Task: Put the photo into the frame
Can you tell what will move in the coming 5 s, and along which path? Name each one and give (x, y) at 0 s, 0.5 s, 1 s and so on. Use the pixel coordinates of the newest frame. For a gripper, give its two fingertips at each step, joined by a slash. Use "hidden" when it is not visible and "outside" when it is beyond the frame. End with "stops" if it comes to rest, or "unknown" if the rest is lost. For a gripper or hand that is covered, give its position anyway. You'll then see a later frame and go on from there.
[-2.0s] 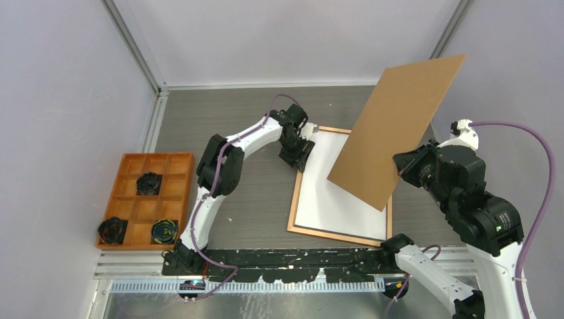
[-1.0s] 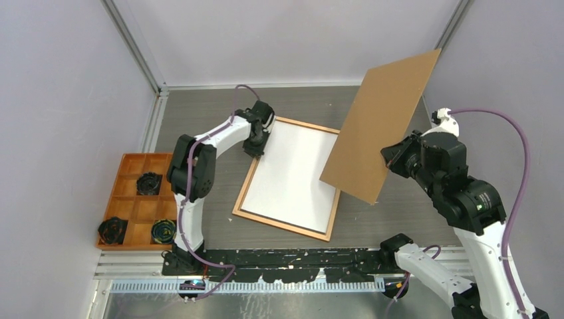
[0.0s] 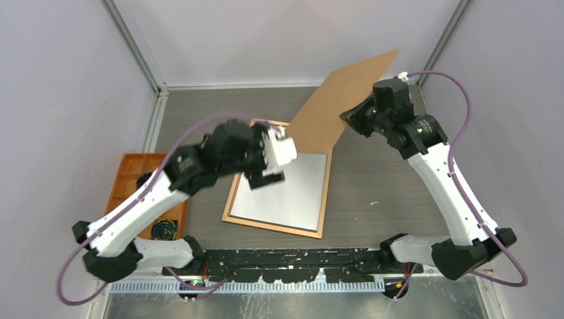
brown backing board: (333, 107) (318, 101) (307, 103) (297, 110) (287, 117) (270, 136) (265, 158) (269, 160) (270, 159) (271, 149) (287, 113)
robot's left gripper: (263, 138)/(273, 170) (276, 130)/(283, 157) (281, 129)/(285, 143) (282, 137)/(284, 149) (277, 131)/(277, 132) (257, 145)/(257, 146) (251, 163)/(251, 164) (256, 162)/(256, 162) (255, 159)/(255, 160) (256, 106)/(265, 142) (189, 45)/(226, 74)
robot's right gripper: (342, 116)/(343, 116) (329, 109)/(329, 109) (326, 118)/(327, 118) (322, 121)/(322, 121) (312, 121)/(326, 131) (328, 168)/(343, 142) (318, 174)/(324, 144) (305, 191)/(307, 160) (299, 172)/(301, 162) (297, 157)/(297, 156) (311, 114)/(311, 114)

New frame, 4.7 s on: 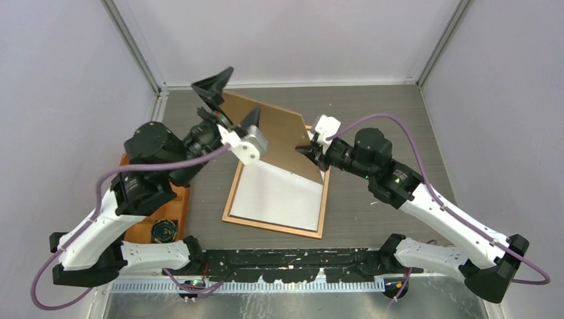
brown backing board: (270, 135) (304, 93) (301, 114) (299, 118) (298, 121) (296, 123) (296, 125) (294, 134) (291, 147) (291, 164) (289, 177)
robot's left gripper: (232, 68)/(259, 104) (178, 52)/(210, 72) (212, 130)/(227, 154) (229, 132)/(240, 161) (235, 129)/(245, 158) (236, 132)/(245, 161) (239, 136)/(247, 165) (247, 142)/(256, 172) (245, 138)/(256, 167) (211, 130)/(229, 150) (212, 135)/(229, 151)
robot's right gripper: (298, 145)/(298, 145) (325, 101)/(325, 101) (325, 117)/(325, 117) (325, 124)/(325, 124) (321, 125)/(321, 126) (317, 127)/(317, 127) (316, 127)/(316, 127) (316, 132)/(316, 133) (315, 139)/(315, 139) (317, 156)/(317, 156) (319, 166)/(319, 166)

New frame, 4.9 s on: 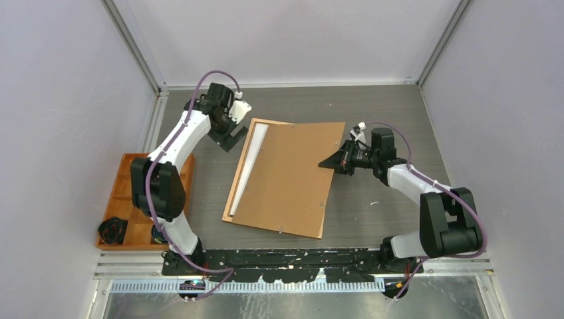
brown backing board: (289, 177) (287, 174) (285, 171) (285, 170) (285, 170) (284, 170) (282, 169) (279, 168) (280, 169) (283, 175) (284, 175)
robot's left gripper: (211, 133)/(229, 149) (213, 141)/(229, 156) (212, 146)/(227, 159) (212, 149)/(227, 161) (214, 154)/(228, 165) (215, 157)/(230, 167) (216, 157)/(230, 168) (219, 159)/(232, 170) (219, 164)/(232, 174) (222, 168)/(235, 177) (222, 168)/(235, 177)
robot's right gripper: (320, 165)/(320, 166) (317, 162)/(317, 162) (314, 159)/(314, 159) (313, 158)/(313, 158) (312, 159)/(312, 159) (311, 158)/(311, 159) (310, 158)/(311, 158) (309, 155)/(309, 156) (307, 158)/(309, 160) (304, 160)/(318, 170) (312, 160)/(334, 166)

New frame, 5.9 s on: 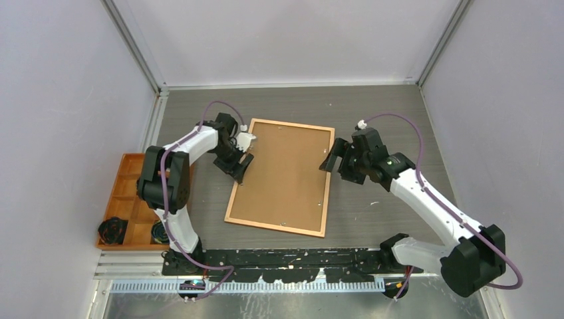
wooden picture frame: (284, 175) (284, 175) (286, 176) (292, 176) stops
brown backing board: (284, 175) (284, 175) (286, 176) (292, 176) stops
robot's left gripper: (229, 174)/(241, 182) (228, 169)/(237, 174) (228, 180)/(231, 181) (243, 189)/(245, 191) (243, 180)/(246, 181) (247, 184)/(249, 184) (247, 184)/(249, 184) (248, 184)/(249, 184) (248, 184)/(249, 184) (246, 173)/(247, 173) (249, 164)/(251, 164)
robot's right gripper: (322, 168)/(342, 176) (283, 180)/(300, 183) (258, 171)/(271, 173) (265, 182)/(276, 184) (259, 185)/(269, 186) (252, 186)/(260, 187) (249, 188)/(257, 188) (248, 188)/(255, 188) (247, 189)/(253, 189) (260, 167)/(270, 169) (260, 149)/(269, 152)

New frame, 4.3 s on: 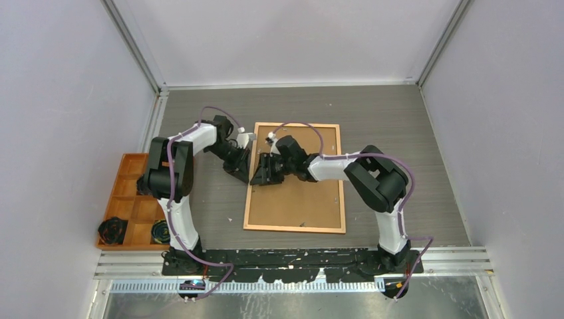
robot's left gripper: (247, 181)/(248, 181) (248, 163)/(250, 163) (249, 164)/(251, 164) (249, 164)/(251, 164) (250, 165)/(251, 165) (250, 165)/(251, 165) (246, 167)/(247, 167) (242, 188)/(244, 189) (250, 198)/(252, 199) (275, 205)/(281, 213) (231, 132)/(238, 135)
robot's right gripper: (252, 182)/(260, 183) (262, 147)/(272, 150) (257, 149)/(265, 152) (253, 150)/(260, 153) (253, 150)/(259, 153) (251, 149)/(257, 152) (266, 129)/(278, 138) (336, 131)/(349, 145) (316, 123)/(330, 136) (291, 114)/(308, 125) (344, 125)/(362, 140)

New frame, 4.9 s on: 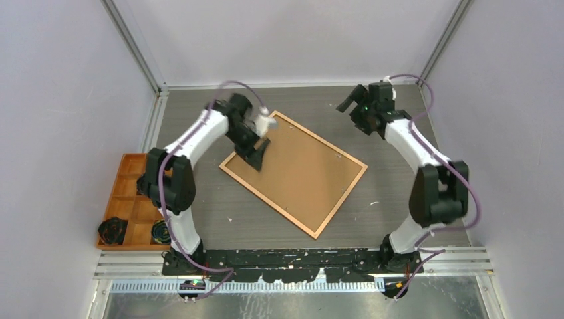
wooden picture frame: (294, 173) (294, 173) (296, 175) (307, 182) stops
brown backing board: (294, 173) (294, 173) (296, 175) (307, 182) stops
robot's left gripper: (253, 164)/(261, 171) (219, 142)/(226, 143) (227, 158)/(232, 160) (238, 189)/(242, 192) (238, 185)/(243, 187) (248, 186)/(249, 186) stops
robot's right gripper: (337, 109)/(354, 125) (353, 168)/(370, 185) (346, 175)/(361, 193) (357, 156)/(370, 176) (366, 130)/(378, 149) (292, 161)/(306, 170) (253, 177)/(266, 182) (247, 182)/(259, 187) (244, 182)/(256, 187) (242, 182)/(253, 187) (245, 177)/(257, 182)

